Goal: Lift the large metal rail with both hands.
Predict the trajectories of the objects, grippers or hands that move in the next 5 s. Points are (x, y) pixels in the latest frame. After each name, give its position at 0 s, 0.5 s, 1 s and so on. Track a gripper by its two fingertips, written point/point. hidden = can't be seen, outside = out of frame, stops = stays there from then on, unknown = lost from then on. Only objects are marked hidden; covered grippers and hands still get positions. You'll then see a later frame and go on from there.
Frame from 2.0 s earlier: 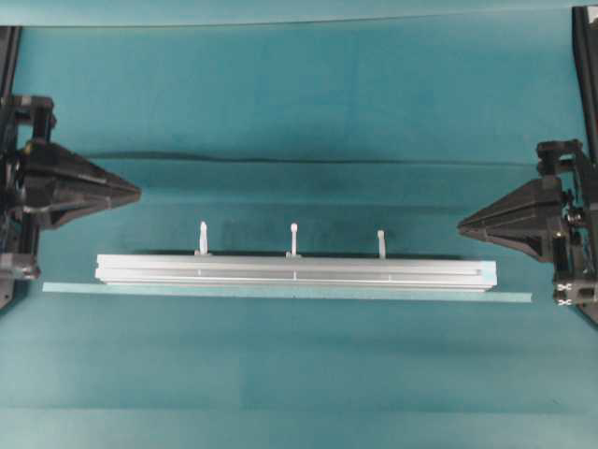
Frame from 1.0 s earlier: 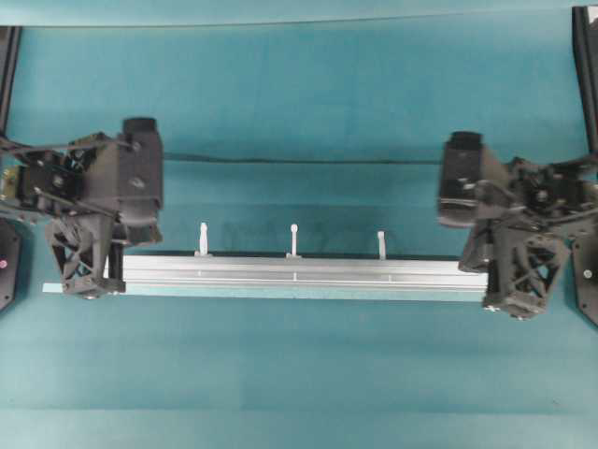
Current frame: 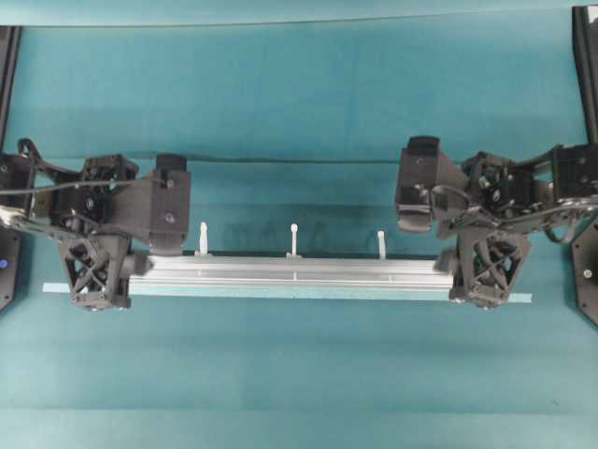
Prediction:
large metal rail: (296, 272) (296, 272) (296, 272) (296, 272) (296, 272) (296, 272) (296, 272) (296, 272) (300, 269) (304, 263) (306, 250)
left gripper: (153, 251)/(151, 266) (156, 240)/(153, 284) (166, 241)/(163, 286) (172, 245)/(170, 288) (174, 251)/(172, 287) (175, 257)/(173, 284) (176, 260)/(174, 283) (176, 260)/(174, 282) (171, 254)/(169, 278) (164, 244)/(161, 271) (153, 230)/(150, 259)
right gripper: (437, 255)/(435, 268) (429, 244)/(426, 286) (425, 248)/(423, 295) (424, 255)/(422, 299) (421, 259)/(419, 296) (417, 262)/(415, 290) (415, 264)/(413, 286) (415, 264)/(413, 286) (427, 259)/(426, 284) (443, 251)/(442, 278) (464, 238)/(463, 268)

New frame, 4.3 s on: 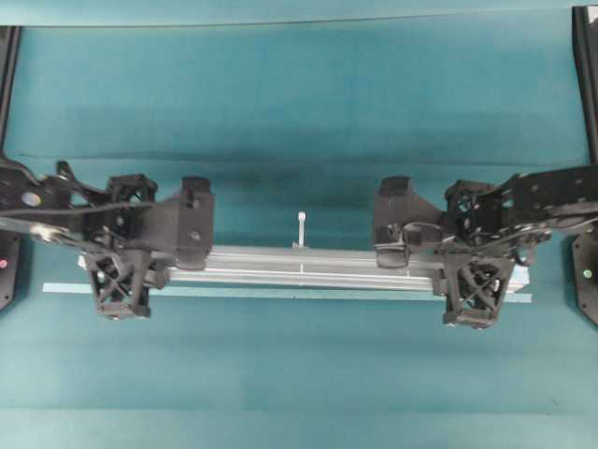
large metal rail: (303, 268) (305, 255) (308, 243) (312, 232) (320, 223) (323, 228) (326, 233) (321, 244) (314, 254) (304, 258) (300, 261)
left gripper: (168, 250)/(165, 276) (157, 235)/(154, 264) (147, 221)/(143, 252) (136, 206)/(132, 240) (124, 189)/(121, 229) (139, 195)/(135, 234) (154, 202)/(150, 239) (166, 219)/(162, 251) (173, 235)/(170, 263) (172, 240)/(169, 267) (174, 245)/(172, 270)
right gripper: (435, 256)/(434, 283) (456, 243)/(455, 272) (477, 230)/(476, 262) (501, 221)/(499, 257) (529, 217)/(525, 261) (523, 221)/(519, 264) (517, 226)/(512, 266) (488, 236)/(483, 271) (457, 245)/(453, 274) (436, 249)/(433, 275) (425, 252)/(423, 278)

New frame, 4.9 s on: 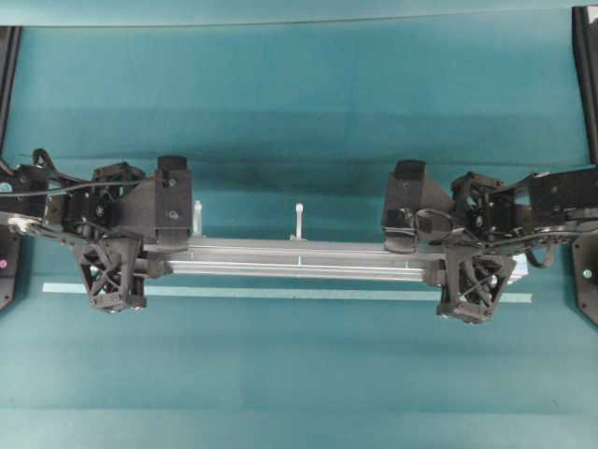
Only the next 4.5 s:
large metal rail: (301, 260) (298, 265) (296, 271) stops
left gripper: (174, 243)/(171, 268) (176, 250)/(174, 275) (177, 258)/(176, 281) (179, 261)/(178, 284) (179, 260)/(178, 283) (179, 259)/(178, 282) (179, 259)/(178, 282) (179, 259)/(179, 282) (179, 256)/(179, 282) (165, 243)/(169, 288)
right gripper: (427, 251)/(424, 277) (421, 256)/(418, 281) (414, 262)/(411, 285) (410, 264)/(407, 287) (410, 264)/(407, 286) (409, 263)/(406, 285) (409, 263)/(406, 285) (410, 261)/(406, 287) (412, 253)/(406, 295) (412, 252)/(406, 297)

